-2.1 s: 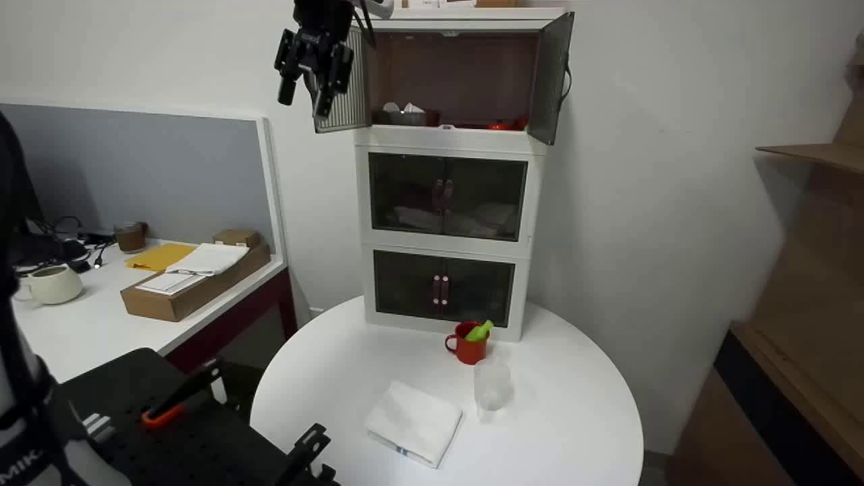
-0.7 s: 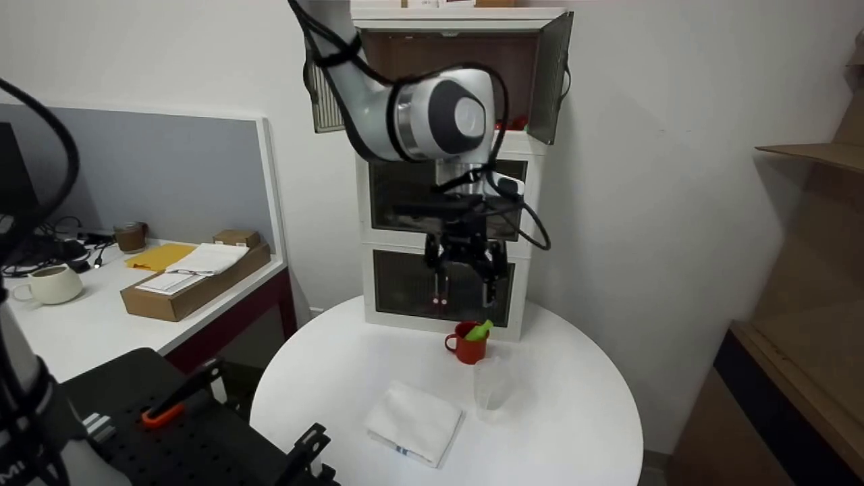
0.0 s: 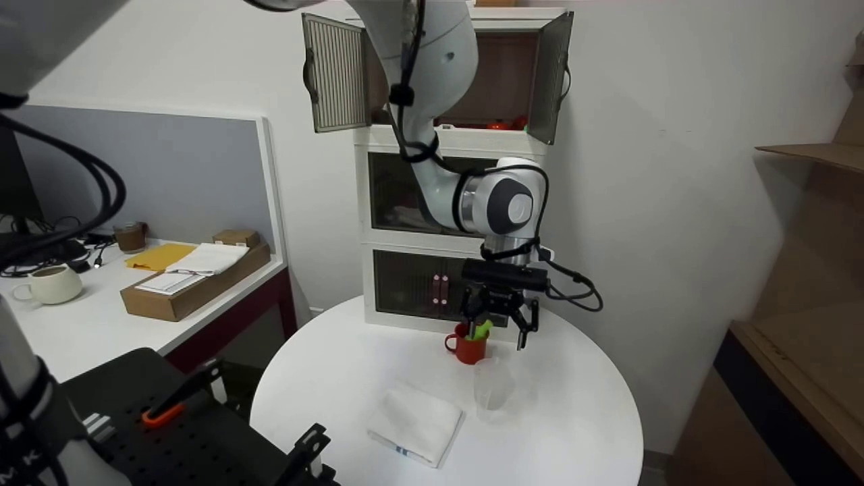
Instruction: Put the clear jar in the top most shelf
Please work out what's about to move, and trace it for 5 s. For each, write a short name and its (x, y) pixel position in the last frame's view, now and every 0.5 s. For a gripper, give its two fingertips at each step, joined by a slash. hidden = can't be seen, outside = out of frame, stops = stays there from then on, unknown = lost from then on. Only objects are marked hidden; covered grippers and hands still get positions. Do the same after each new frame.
clear plastic jar: (493, 387) (493, 387) (493, 387) (492, 387) (491, 387) (490, 381) (491, 359) (479, 323) (458, 295) (455, 241) (453, 193)
gripper: (518, 348)/(474, 338) (512, 371)/(471, 359) (511, 389)/(471, 376) (502, 401)/(465, 387) (492, 402)/(472, 394) (488, 400)/(477, 396) (488, 377)/(476, 373) (489, 326)/(476, 322) (458, 317)/(444, 313) (462, 271)/(448, 269) (456, 186)/(442, 185)

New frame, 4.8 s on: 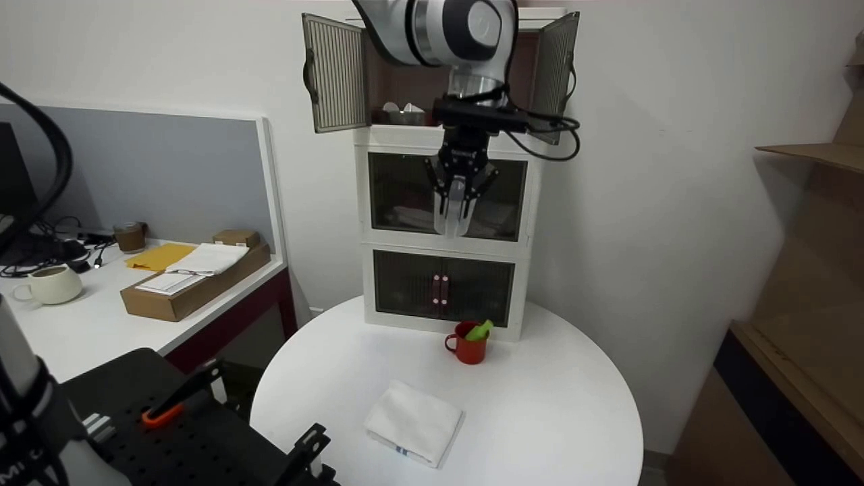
clear plastic jar: (454, 209) (452, 168) (451, 127) (454, 98) (467, 95) (477, 96) (481, 102) (489, 109) (491, 112) stops
gripper: (461, 220)/(447, 218) (444, 153)/(431, 150) (439, 124)/(428, 120) (448, 111)/(438, 106) (460, 106)/(451, 99) (466, 111)/(459, 103) (469, 120)/(462, 113) (480, 126)/(472, 120) (483, 128)/(472, 116) (489, 130)/(466, 108) (483, 150)/(454, 132)

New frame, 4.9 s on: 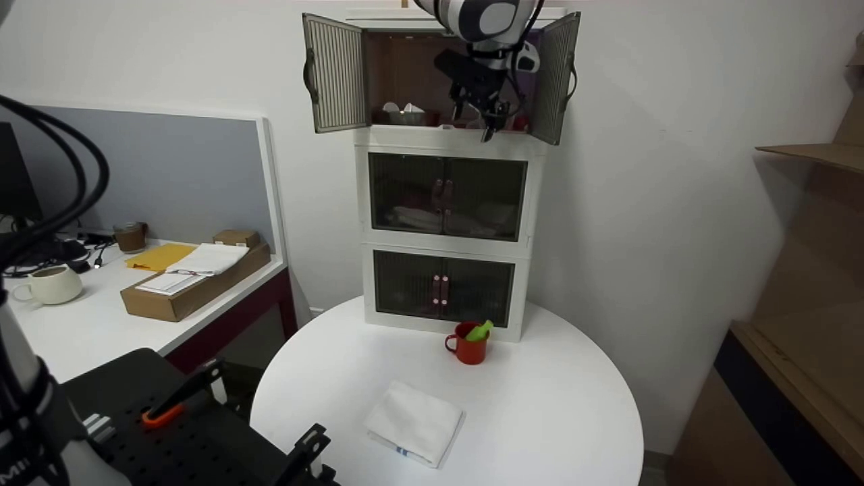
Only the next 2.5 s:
gripper: (484, 141)/(457, 122) (492, 158)/(456, 144) (476, 236)/(436, 221) (456, 323)/(418, 301) (450, 362)/(415, 341) (451, 363)/(417, 343)

